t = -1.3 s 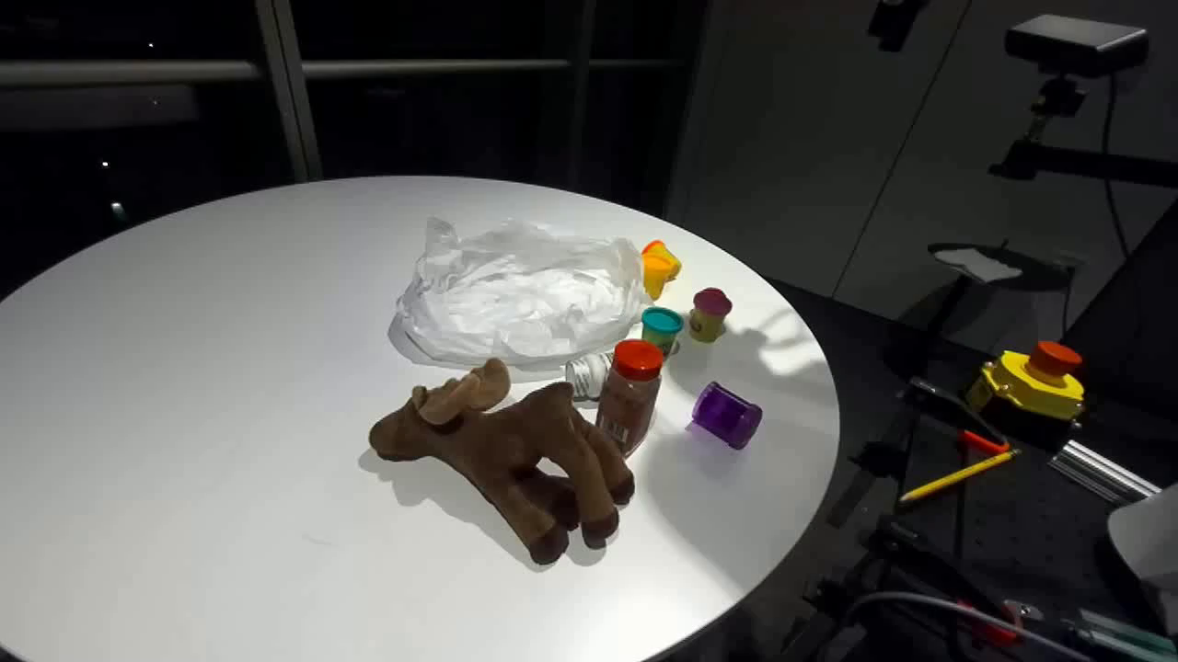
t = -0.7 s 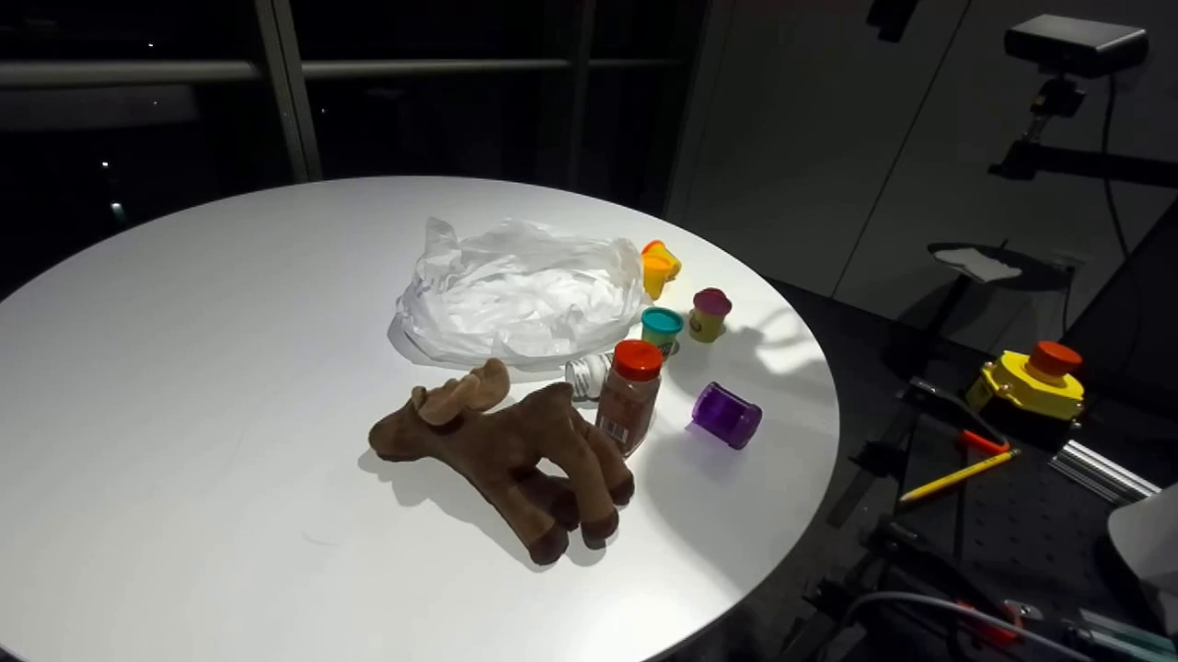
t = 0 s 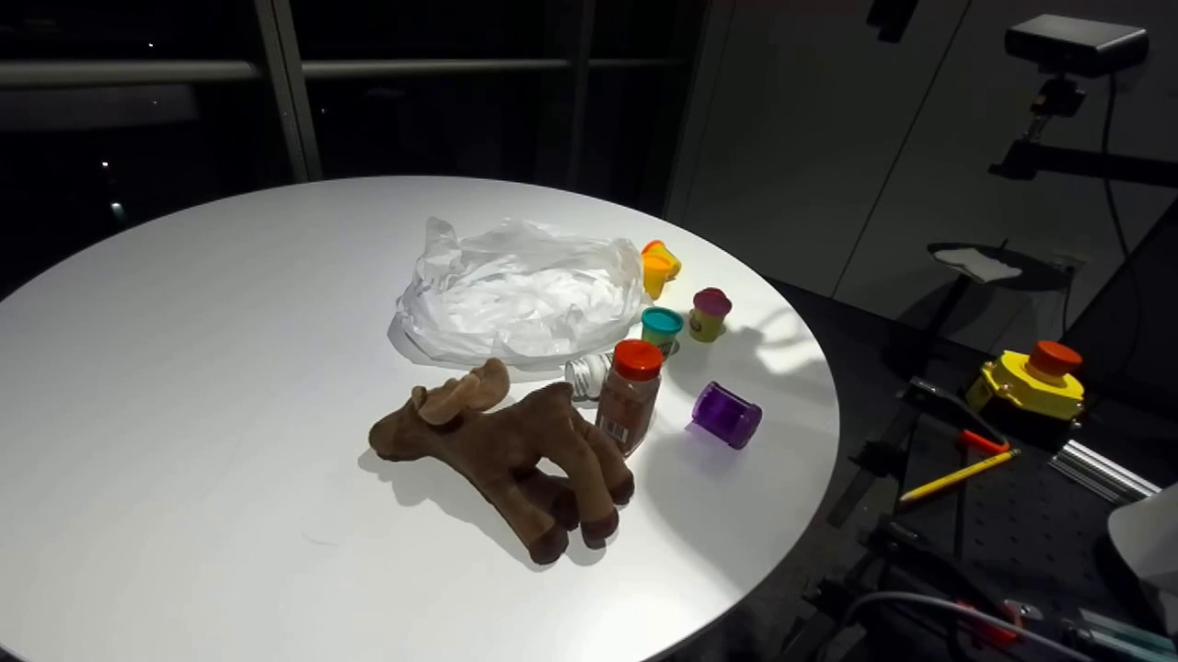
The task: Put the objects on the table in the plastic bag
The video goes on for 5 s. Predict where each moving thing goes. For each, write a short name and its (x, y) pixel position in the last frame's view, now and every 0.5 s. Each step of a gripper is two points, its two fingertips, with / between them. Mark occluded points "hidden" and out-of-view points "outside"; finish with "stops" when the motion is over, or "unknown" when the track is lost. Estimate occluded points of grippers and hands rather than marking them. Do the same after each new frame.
yellow dough tub with red-orange lid: (661, 259) (661, 259) (661, 259) (661, 259) (661, 259) (661, 259) (661, 259) (660, 258) (645, 241) (586, 224) (552, 260)
gripper: (888, 41)/(879, 30) (826, 77)/(809, 73) (738, 151)/(708, 154) (705, 201)/(674, 208) (700, 221)/(669, 228) (686, 242)/(655, 248) (676, 264)/(646, 270) (663, 265)/(640, 271) (650, 248)/(634, 251) (584, 215)/(565, 218) (546, 260)/(526, 266)

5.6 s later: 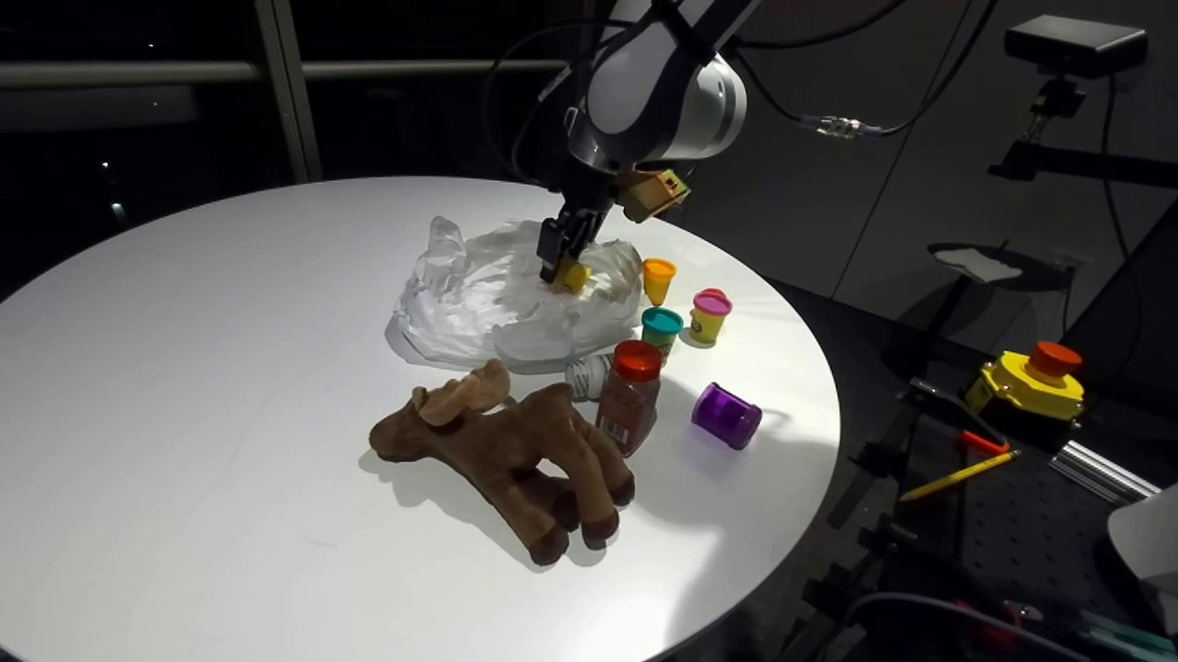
yellow dough tub with light orange lid: (657, 279) (657, 279) (657, 279) (657, 279) (657, 279) (657, 279) (656, 276) (655, 271) (653, 267) (651, 257) (648, 248)
gripper: (564, 268)/(547, 279) (570, 223)/(538, 239) (659, 162)/(632, 176) (702, 217)/(687, 237) (689, 242)/(674, 264) (683, 269)/(669, 292) (663, 259)/(648, 283) (649, 267)/(640, 280) (647, 256)/(639, 268) (678, 241)/(669, 253) (641, 237)/(632, 249)

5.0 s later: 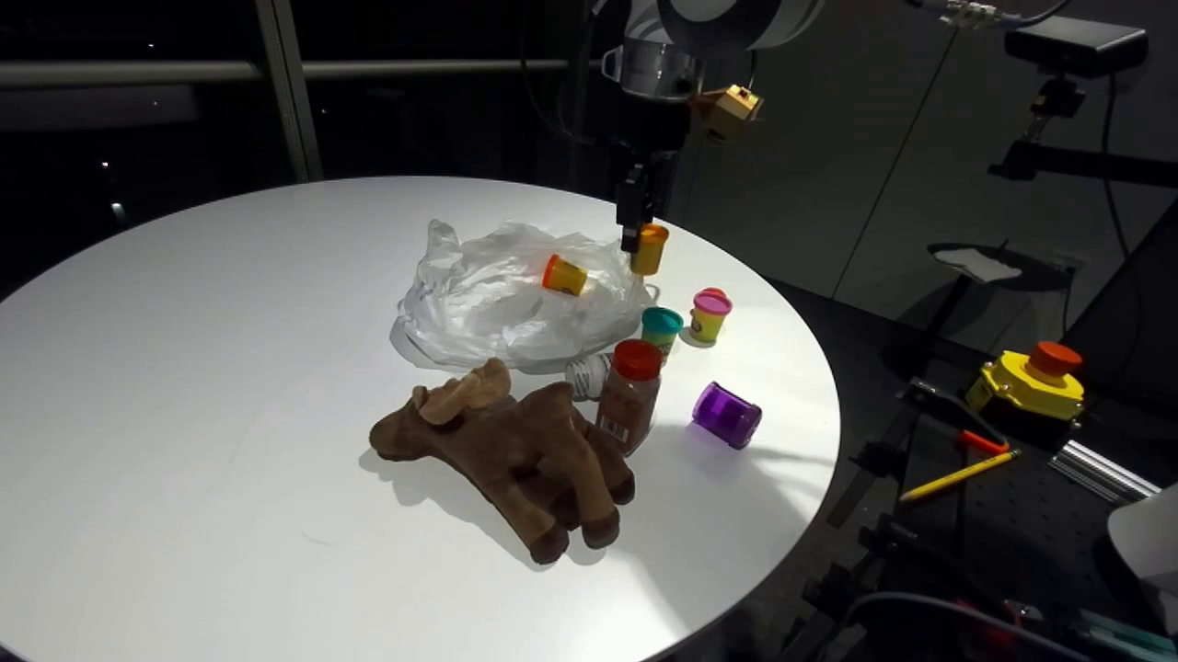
yellow dough tub with light orange lid: (648, 248) (615, 263) (609, 276) stops
yellow dough tub with teal lid: (659, 331) (659, 331) (659, 331) (659, 331) (659, 331) (659, 331) (659, 331) (659, 331) (660, 332) (657, 322) (636, 280)
gripper: (641, 237)/(632, 249) (595, 247)/(585, 261) (604, 270)/(595, 283) (601, 228)/(579, 253) (646, 203)/(617, 226) (695, 257)/(668, 280) (689, 300)/(670, 329) (684, 318)/(667, 349) (671, 314)/(656, 344) (666, 317)/(659, 334) (638, 254)/(630, 271)

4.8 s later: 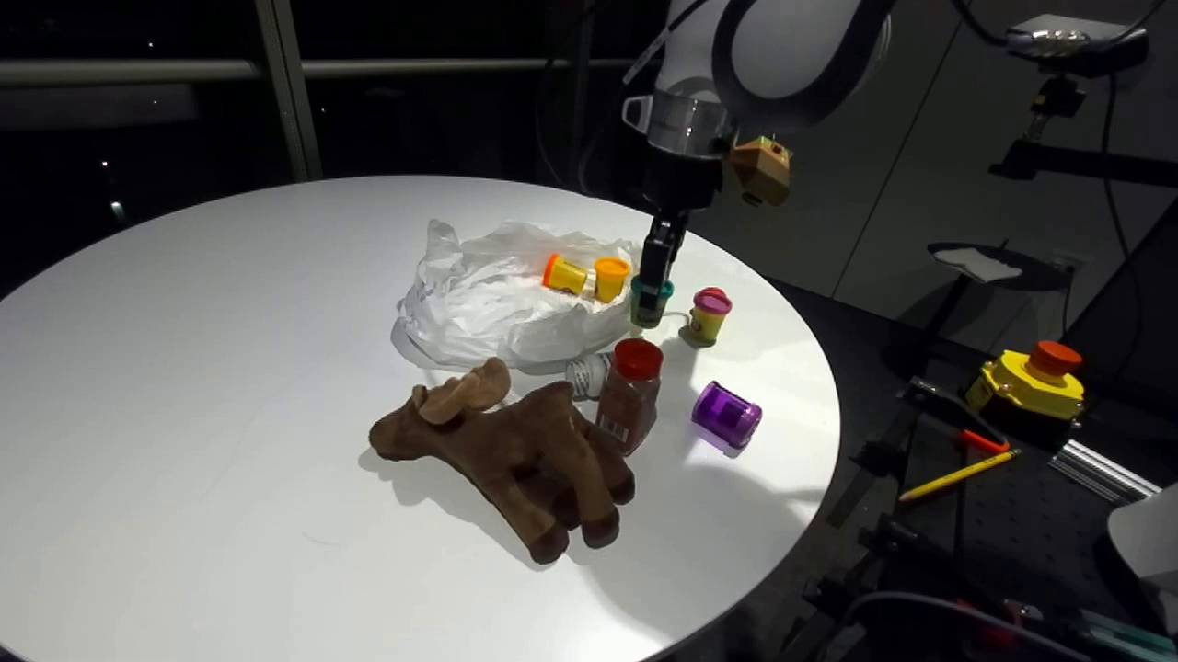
yellow dough tub with teal lid: (650, 302) (614, 246) (611, 265) (610, 292) (590, 287) (585, 299) stops
gripper: (655, 290)/(648, 308) (615, 222)/(605, 237) (634, 269)/(625, 285) (615, 278)/(605, 292) (595, 278)/(584, 292) (591, 276)/(573, 302) (613, 192)/(589, 217) (696, 173)/(675, 195) (741, 255)/(730, 281) (726, 278)/(716, 305) (729, 298)/(720, 325)

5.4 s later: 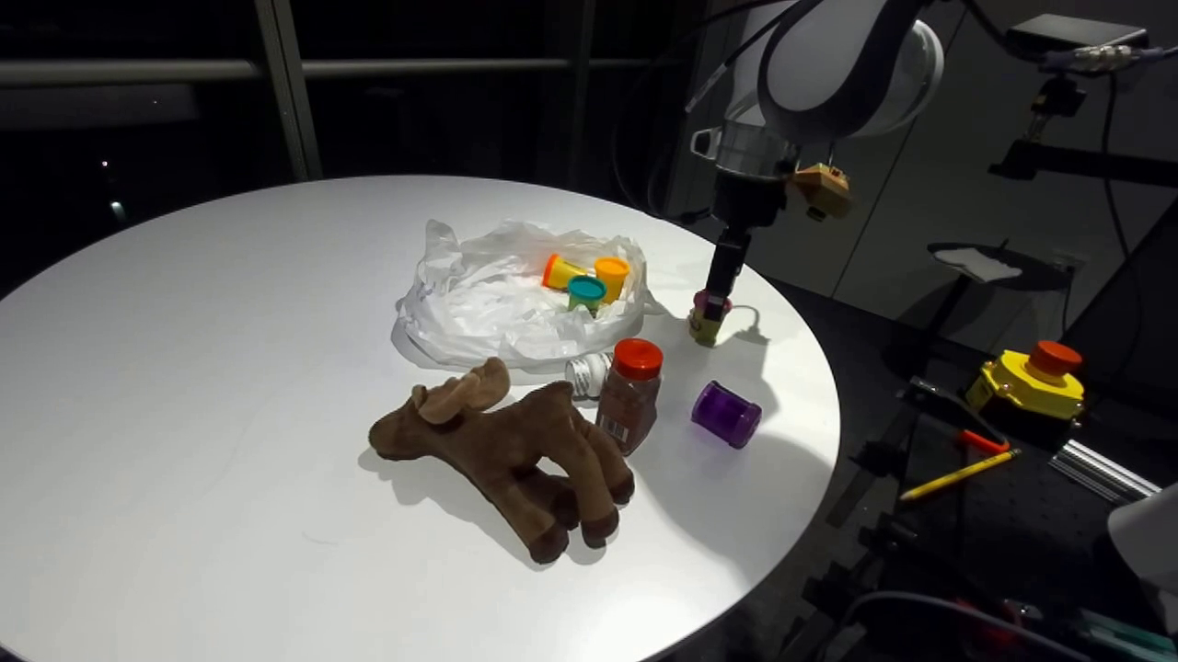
yellow dough tub with magenta lid: (709, 318) (705, 317) (679, 272) (616, 224) (551, 268) (523, 291) stops
red toy strawberry: (710, 303) (710, 303) (710, 303) (710, 303) (710, 303) (710, 303) (710, 303) (710, 303) (710, 303) (695, 302) (668, 300)
gripper: (722, 293)/(712, 319) (715, 310)/(710, 324) (689, 263)/(683, 278) (625, 210)/(617, 224) (558, 259)/(549, 275) (528, 273)/(514, 295) (524, 212)/(500, 240) (615, 137)/(588, 157) (728, 220)/(705, 240) (726, 298)/(709, 321) (708, 295)/(695, 323)

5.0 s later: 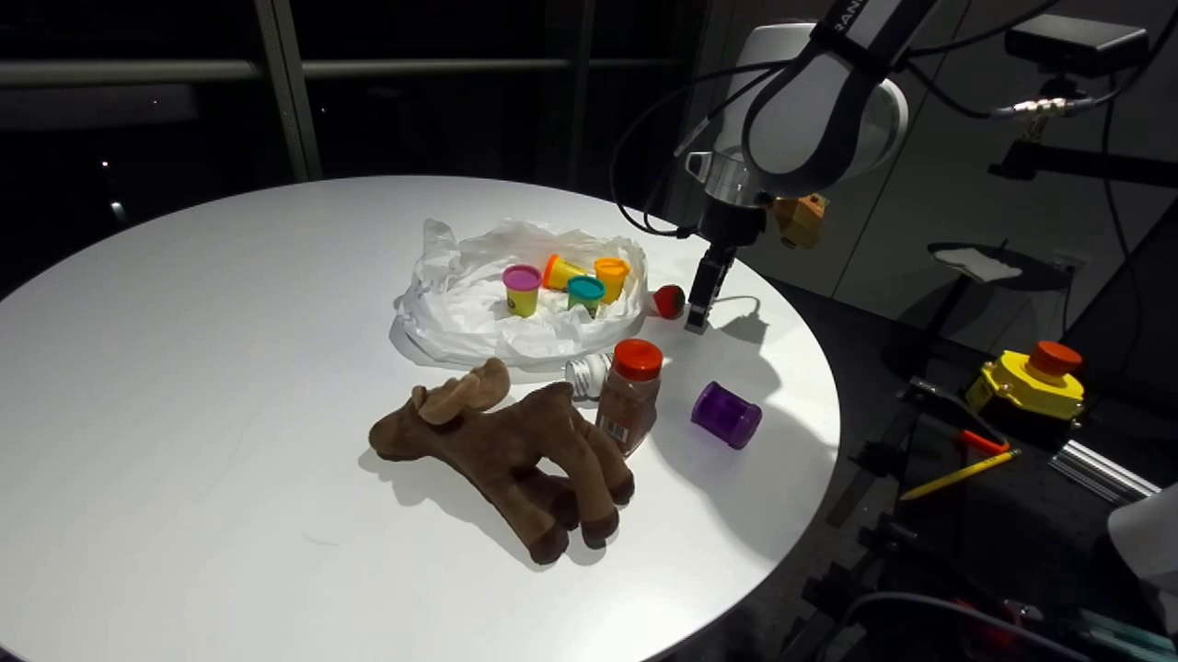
red toy strawberry: (668, 300) (677, 300) (680, 298) (682, 296) (685, 297) (702, 301) (711, 302) stops
gripper: (708, 295)/(695, 323) (690, 285)/(676, 313) (675, 299)/(665, 319) (680, 288)/(666, 312) (693, 279)/(676, 307) (694, 291)/(682, 312) (692, 302)/(690, 306) (699, 282)/(686, 300) (717, 278)/(697, 304) (724, 290)/(708, 311) (726, 298)/(716, 310)

